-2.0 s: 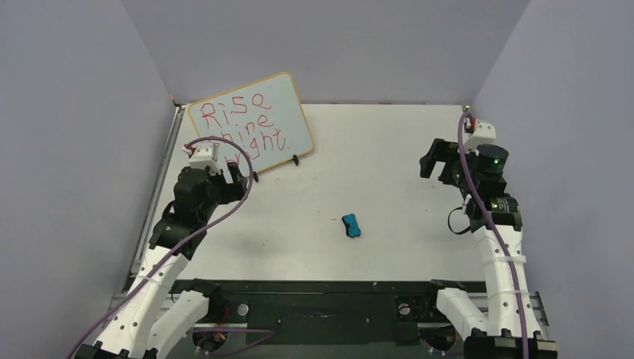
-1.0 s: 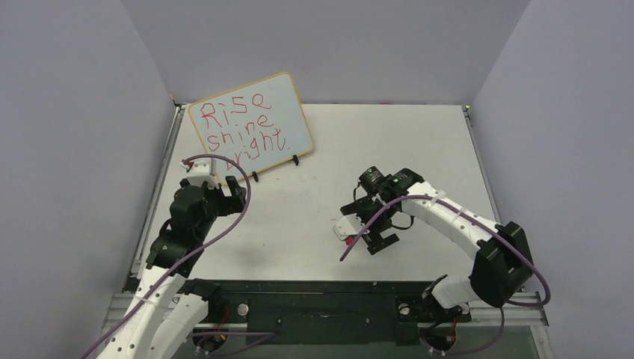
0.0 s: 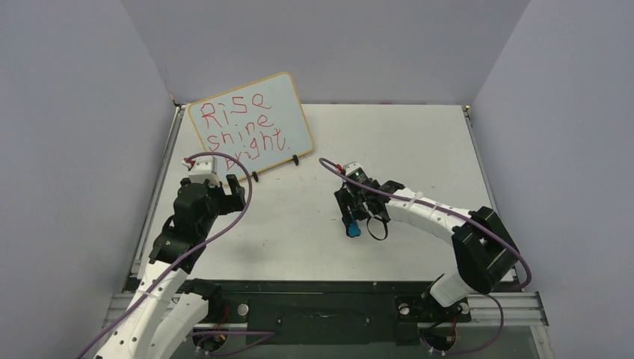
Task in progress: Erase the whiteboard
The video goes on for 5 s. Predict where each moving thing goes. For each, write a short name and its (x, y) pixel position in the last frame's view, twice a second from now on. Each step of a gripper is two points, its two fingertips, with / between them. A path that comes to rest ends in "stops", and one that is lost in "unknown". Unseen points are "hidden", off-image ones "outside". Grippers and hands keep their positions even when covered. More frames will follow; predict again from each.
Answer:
yellow-framed whiteboard: (253, 128) (253, 128) (253, 128) (253, 128) (253, 128) (253, 128) (253, 128) (253, 124) (248, 118) (252, 111) (282, 102)
blue eraser: (351, 225) (351, 225) (355, 221) (384, 188) stops
robot's left gripper: (214, 190)/(243, 188) (214, 190)/(242, 188) (214, 189)/(242, 188) (208, 179)/(231, 168) (193, 166)/(205, 153) (191, 146)/(198, 138) (206, 134)/(209, 130) (212, 127)/(212, 126) (210, 113)/(210, 113) (213, 98)/(214, 98) (246, 81)/(247, 81)
robot's right gripper: (348, 218)/(366, 210) (344, 228)/(358, 222) (352, 220)/(355, 218) (381, 189)/(384, 186) (380, 189)/(383, 185) (378, 190)/(381, 186) (377, 192)/(379, 188) stops

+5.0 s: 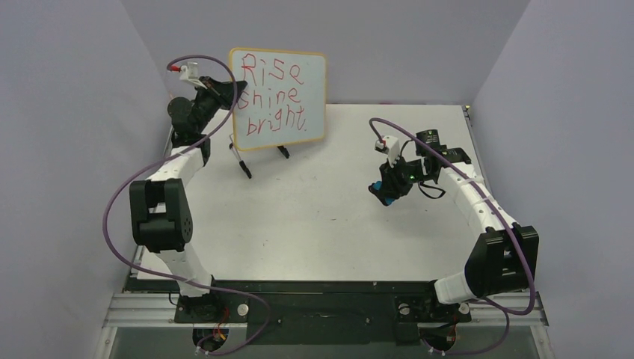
yellow-framed whiteboard: (279, 98) (319, 164) (324, 190) (324, 196) stops
blue eraser: (381, 192) (388, 190) (379, 210) (374, 205) (353, 189) (338, 181) (298, 174) (284, 178) (283, 179) (286, 176) (291, 173)
robot's left gripper: (243, 81)/(244, 81) (284, 146)/(286, 146) (288, 182)/(290, 182) (286, 185)/(288, 185) (285, 188)/(286, 188) stops
robot's right gripper: (378, 195)/(381, 191) (386, 191)/(388, 186) (374, 216)/(376, 210) (376, 205)/(379, 199) (353, 194)/(355, 187) (347, 184)/(349, 177) (303, 175)/(306, 168) (289, 182)/(292, 176) (285, 183)/(288, 177) (288, 177)/(291, 171) (288, 176)/(292, 171)

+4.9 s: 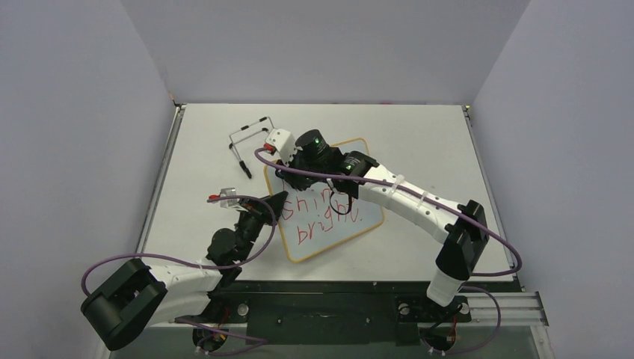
blue eraser: (286, 176) (313, 164) (289, 186) (283, 185) (283, 179) (291, 175) (294, 178) (292, 190) (295, 196) (300, 198) (301, 194)
robot's right gripper: (287, 179)/(290, 173) (311, 168)/(314, 163) (291, 191)/(293, 185) (297, 184)/(299, 178) (288, 175)/(292, 169) (287, 186)/(290, 180) (302, 176)/(304, 170) (297, 189)/(299, 183) (299, 195)/(300, 188) (305, 196)/(306, 189) (312, 187)/(314, 181)

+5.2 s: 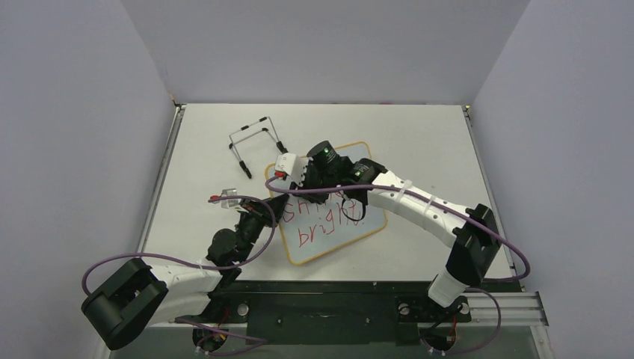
blue eraser: (300, 191) (306, 181) (292, 191) (293, 191) (301, 180) (308, 181) (306, 184) (312, 185) (317, 189) (318, 193) (323, 191)
robot's right gripper: (303, 196)/(305, 189) (307, 183)/(310, 178) (295, 190)/(297, 184) (298, 190)/(300, 183) (304, 184)/(306, 178) (308, 184)/(310, 178) (314, 178)/(317, 172) (315, 178)/(318, 173) (316, 193)/(318, 187) (316, 205)/(316, 199) (328, 192)/(329, 186)

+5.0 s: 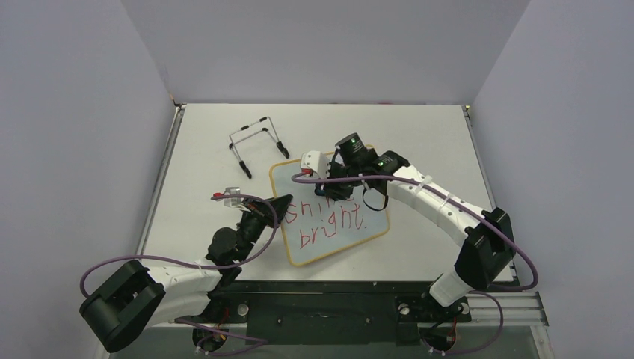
blue eraser: (324, 190) (329, 183) (318, 203) (331, 192) (324, 184) (325, 184) (318, 187) (318, 186) (320, 179) stops
robot's right gripper: (326, 194)/(327, 188) (329, 187)/(331, 181) (320, 207)/(320, 200) (333, 195)/(334, 189) (322, 181)/(325, 175) (325, 200)/(325, 194) (326, 178)/(329, 173) (319, 194)/(320, 188) (320, 175)/(324, 170) (320, 182)/(322, 177) (328, 172)/(331, 166)

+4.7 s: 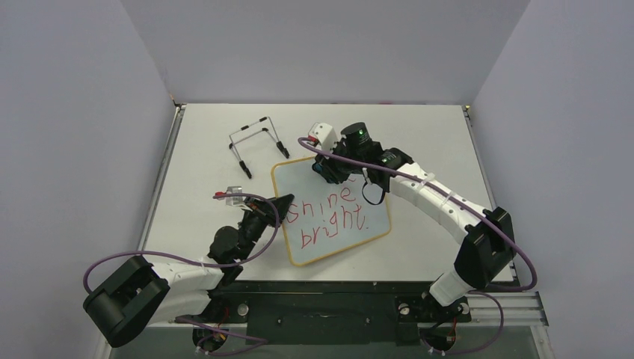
blue eraser: (322, 170) (326, 182) (331, 165) (324, 184) (328, 188) (332, 187) (333, 186) (330, 171) (334, 173) (347, 164) (339, 182)
robot's right gripper: (323, 172)/(326, 167) (327, 186)/(328, 180) (330, 167)/(334, 162) (326, 188)/(328, 182) (335, 182)/(336, 176) (333, 192)/(335, 186) (338, 184)/(340, 178) (328, 175)/(332, 170) (335, 174)/(338, 169) (344, 168)/(348, 164) (339, 187)/(341, 182)

